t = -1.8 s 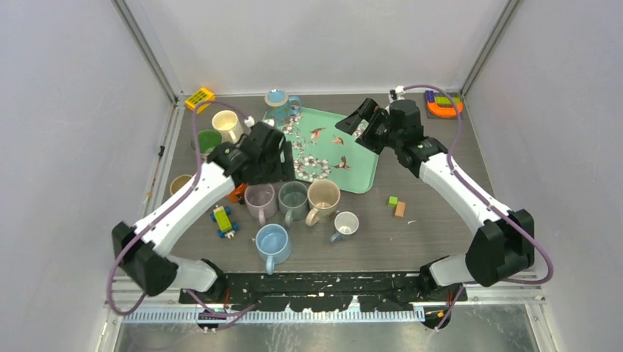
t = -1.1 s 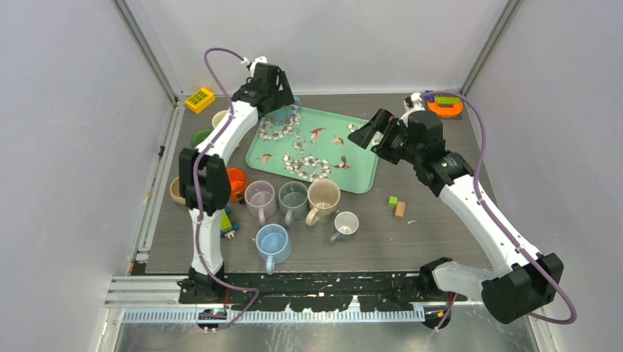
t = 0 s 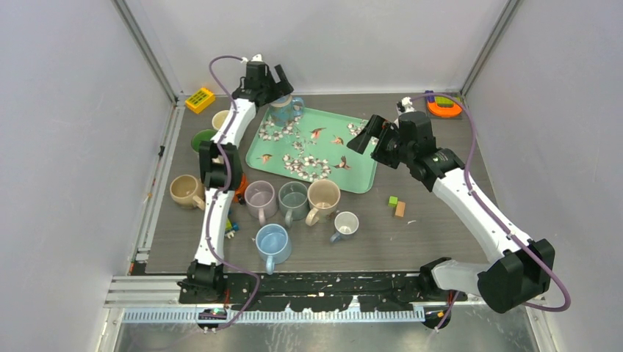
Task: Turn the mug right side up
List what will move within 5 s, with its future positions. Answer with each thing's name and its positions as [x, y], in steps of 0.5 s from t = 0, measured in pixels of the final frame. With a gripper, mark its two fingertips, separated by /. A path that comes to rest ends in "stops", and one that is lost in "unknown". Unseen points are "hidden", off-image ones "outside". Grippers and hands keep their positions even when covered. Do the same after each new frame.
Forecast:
blue patterned mug with yellow interior: [283, 109] [300, 124] [316, 138] [316, 139] [315, 138] [313, 142] stops
robot's left gripper: [274, 98]/[294, 88] [296, 109]/[315, 102] [312, 128]/[330, 124] [294, 108]/[317, 104] [263, 133]/[289, 123] [260, 153]/[284, 144] [263, 157]/[287, 148] [290, 155]/[317, 150] [300, 155]/[326, 151] [304, 153]/[319, 149] [306, 150]/[311, 148]
robot's right gripper: [349, 145]/[372, 155] [350, 145]/[373, 154] [350, 149]/[375, 155] [333, 149]/[358, 147] [322, 146]/[345, 137] [311, 145]/[333, 136] [291, 146]/[315, 143] [344, 115]/[367, 127] [361, 122]/[383, 135] stops

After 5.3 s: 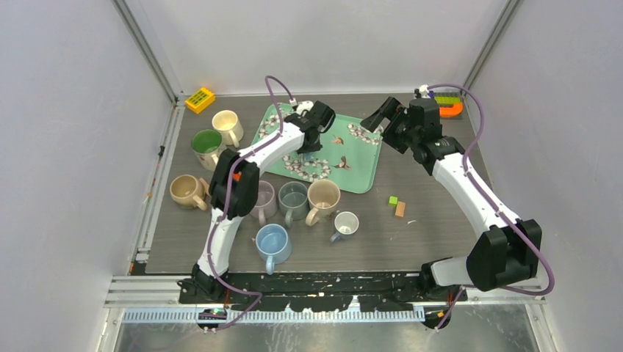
blue patterned mug with yellow interior: [310, 145] [310, 142] [327, 114] [348, 92] [352, 91] [356, 91] [359, 92] stops
robot's left gripper: [303, 150]/[309, 149] [308, 145]/[313, 144] [325, 126]/[329, 124] [347, 106]/[349, 102] [354, 105]/[356, 101] [357, 106]/[358, 102] [358, 107]/[360, 103] stops
robot's right gripper: [363, 123]/[383, 138] [359, 126]/[378, 141] [358, 119]/[372, 137] [355, 109]/[360, 129] [357, 99]/[355, 111] [358, 101]/[356, 108] [361, 101]/[359, 109] [363, 104]/[361, 112] [366, 102]/[364, 110] stops

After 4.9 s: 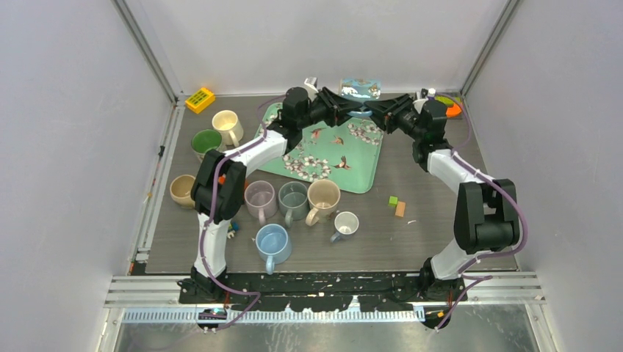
blue patterned mug with yellow interior: [360, 92] [369, 96] [381, 107] [396, 115] [406, 127] [408, 132] [408, 132] [408, 132] [408, 132] hidden hidden
robot's left gripper: [361, 110]/[362, 105] [362, 115]/[366, 102] [361, 127]/[367, 110] [338, 138]/[356, 126] [315, 153]/[338, 149] [309, 158]/[332, 157] [305, 160]/[329, 160] [304, 162]/[328, 163] [299, 159]/[324, 162] [284, 154]/[311, 157] [271, 153]/[299, 155]
robot's right gripper: [365, 104]/[365, 109] [374, 104]/[377, 109] [386, 111]/[391, 115] [398, 119]/[404, 122] [409, 132]/[416, 134] [408, 134]/[414, 136] [407, 132]/[414, 134] [399, 130]/[419, 137] [398, 116]/[423, 130] [377, 120]/[402, 130] [370, 124]/[394, 130]

